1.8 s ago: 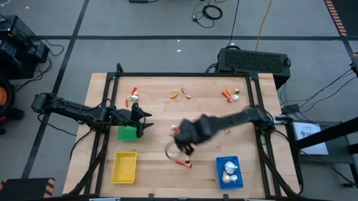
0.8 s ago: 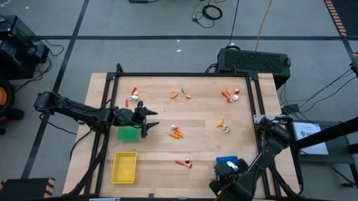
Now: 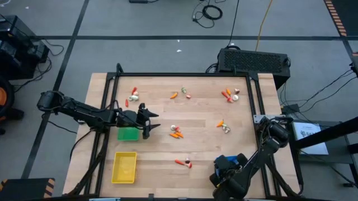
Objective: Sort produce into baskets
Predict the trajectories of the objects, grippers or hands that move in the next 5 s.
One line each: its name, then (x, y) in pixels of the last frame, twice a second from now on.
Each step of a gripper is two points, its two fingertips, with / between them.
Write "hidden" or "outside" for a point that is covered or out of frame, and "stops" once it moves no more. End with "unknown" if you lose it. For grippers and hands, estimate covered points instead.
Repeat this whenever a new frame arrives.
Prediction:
robot's left gripper: (159, 116)/(160, 125) (158, 112)/(159, 121) (153, 111)/(155, 120) stops
robot's right gripper: (226, 165)/(228, 164) (223, 161)/(225, 158) (229, 121)/(232, 119) (234, 99)/(237, 99) (232, 96)/(238, 96) (231, 94)/(236, 95) (233, 96)/(238, 97) (234, 99)/(240, 100) (234, 99)/(239, 100) (221, 96)/(224, 96) (199, 109)/(202, 108)

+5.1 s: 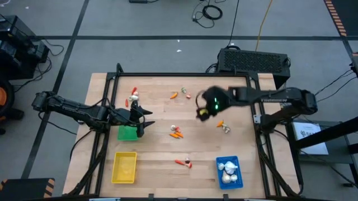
robot's left gripper: (153, 113)/(155, 122) (153, 113)/(155, 122) (154, 111)/(156, 120) (154, 107)/(157, 116) (156, 113)/(158, 122) (145, 101)/(150, 108) (131, 92)/(137, 96) (133, 94)/(139, 99) (134, 95)/(140, 100) (135, 97)/(140, 102) (135, 99)/(139, 103)
robot's right gripper: (197, 118)/(199, 116) (211, 171)/(213, 168) (222, 174)/(226, 171) (222, 172)/(227, 167) (219, 167)/(224, 161) (201, 132)/(206, 125) (196, 128)/(201, 121) (194, 127)/(199, 120) (194, 131)/(199, 124) stops

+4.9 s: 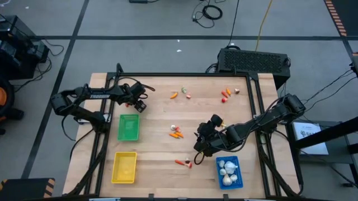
small white garlic bulb: hidden hidden hidden (172, 136) (186, 160) (209, 175) (223, 171) (225, 166) (223, 173) stops
robot's left gripper: (134, 99)/(139, 104) (137, 99)/(140, 102) (156, 110)/(158, 113) (172, 136)/(172, 141) (189, 161)/(187, 166) (210, 173)/(208, 179) (224, 169)/(222, 175) (227, 164)/(226, 170) (227, 162)/(224, 172) (215, 158)/(212, 168) (175, 148)/(171, 157)
robot's right gripper: (195, 133)/(199, 126) (195, 133)/(199, 126) (195, 133)/(200, 125) (198, 132)/(202, 124) (212, 123)/(218, 117) (221, 118)/(228, 114) stops

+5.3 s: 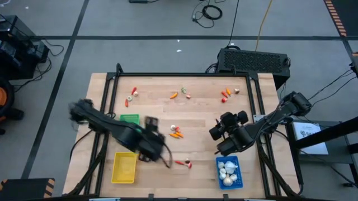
robot's left gripper: (157, 130)/(155, 141) (138, 105)/(141, 115) (147, 109)/(150, 118) (168, 123)/(169, 132) (175, 121)/(175, 129) (176, 122)/(176, 130) (176, 123)/(176, 131) (176, 125)/(176, 128) (172, 124)/(172, 125) (144, 122)/(144, 123) (134, 120)/(134, 121)
robot's right gripper: (217, 119)/(224, 115) (204, 122)/(211, 117) (200, 120)/(207, 115) (200, 120)/(207, 115) (200, 117)/(206, 112) (199, 117)/(206, 112) (199, 117)/(206, 112) (199, 117)/(206, 111) (200, 117)/(206, 111) (198, 120)/(204, 114) (195, 123)/(201, 118)

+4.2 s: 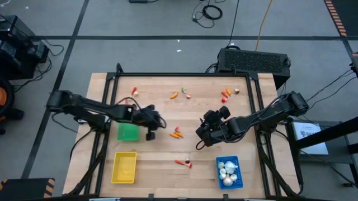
robot's left gripper: (162, 125)/(162, 126) (138, 120)/(138, 121) (134, 119)/(135, 120) (133, 119)/(133, 120) (131, 119)/(133, 123) (137, 112)/(139, 116) (127, 93)/(130, 96) (125, 94)/(128, 96) (128, 95)/(131, 97) stops
robot's right gripper: (201, 118)/(207, 113) (195, 121)/(201, 116) stops

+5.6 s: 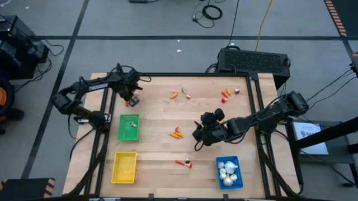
robot's left gripper: (128, 97)/(129, 98) (138, 108)/(139, 109) (135, 123)/(135, 124) (134, 123)/(134, 124) (130, 122)/(131, 125) (134, 120)/(136, 126) (153, 124)/(154, 132) (170, 142)/(169, 149) (179, 156)/(177, 164) stops
robot's right gripper: (195, 121)/(201, 116) (195, 117)/(201, 112) (195, 116)/(201, 111) (195, 116)/(201, 111) (195, 116)/(201, 111) (195, 116)/(201, 111) (189, 128)/(193, 122) (187, 129)/(191, 123) (190, 138)/(193, 130) (215, 126)/(221, 121) (226, 131)/(232, 126)

